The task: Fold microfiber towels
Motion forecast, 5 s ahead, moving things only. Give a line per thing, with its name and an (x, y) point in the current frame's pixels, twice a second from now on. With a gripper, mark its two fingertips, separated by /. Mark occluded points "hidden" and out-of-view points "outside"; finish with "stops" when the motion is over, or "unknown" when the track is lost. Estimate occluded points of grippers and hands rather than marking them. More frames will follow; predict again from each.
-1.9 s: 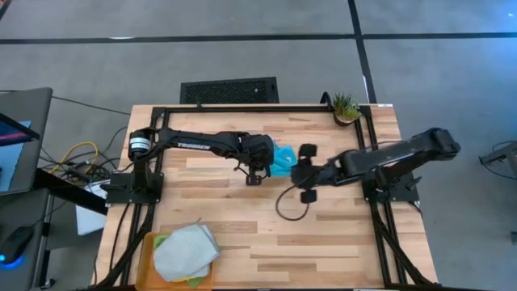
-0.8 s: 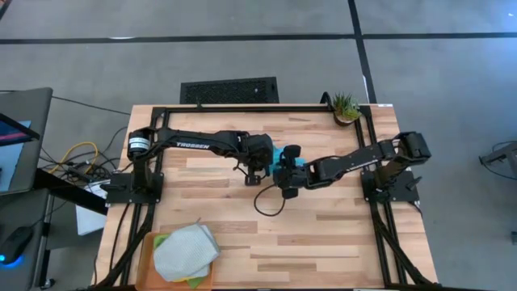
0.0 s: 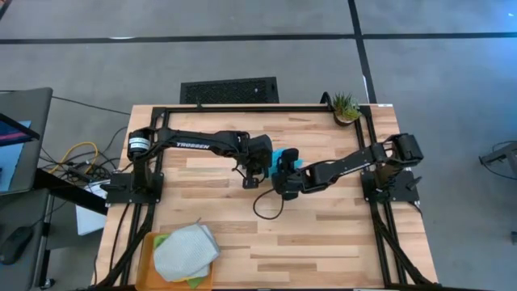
blue microfiber towel: (274, 162) (272, 164) (271, 165) (269, 166) (265, 168) (260, 171) (254, 175) (230, 182) (208, 187) (194, 197) (186, 211)
robot's left gripper: (261, 173)/(261, 173) (260, 173)/(260, 173) (260, 175)/(260, 175) (260, 176)/(260, 176) (259, 177)/(259, 177) (258, 175)/(257, 175) (240, 174)/(240, 174) (213, 177)/(213, 177) (188, 188)/(188, 188) (175, 199)/(175, 199) (167, 210)/(167, 210)
robot's right gripper: (278, 171)/(278, 164) (279, 172)/(278, 168) (278, 174)/(278, 165) (277, 174)/(278, 161) (279, 171)/(279, 159) (278, 169)/(278, 165) (265, 170)/(265, 169) (247, 173)/(247, 173) (219, 183)/(219, 183) (204, 196)/(204, 196) (201, 212)/(201, 211)

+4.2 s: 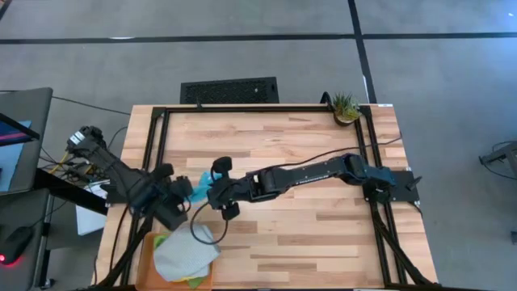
blue microfiber towel: (200, 188) (191, 203) (184, 218) (182, 235) (182, 244) (182, 248) (182, 251) stops
robot's left gripper: (183, 192)/(183, 192) (172, 204)/(172, 204) (164, 216)/(164, 216) (160, 238)/(160, 238) (163, 262)/(163, 262) (161, 267)/(161, 267) (159, 265)/(161, 273) (164, 266)/(164, 276) (176, 222)/(178, 230) (177, 199)/(177, 199) (177, 182)/(177, 182)
robot's right gripper: (210, 186)/(210, 186) (202, 201)/(202, 201) (200, 219)/(200, 218) (203, 237)/(202, 236) (205, 251)/(204, 250) (206, 251)/(204, 248) (209, 255)/(201, 243) (218, 245)/(210, 232) (249, 206)/(246, 201) (270, 189)/(269, 188) (296, 171)/(296, 171)

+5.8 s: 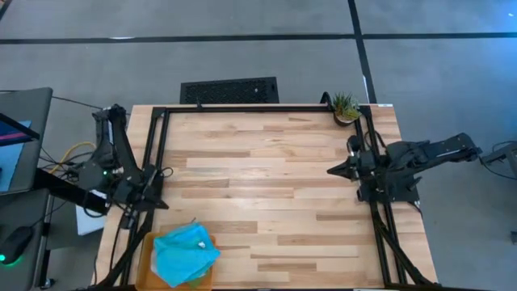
robot's left gripper: (169, 210)/(169, 210) (184, 180)/(184, 180) (187, 171)/(187, 171) (199, 170)/(199, 170) (200, 166)/(200, 166) stops

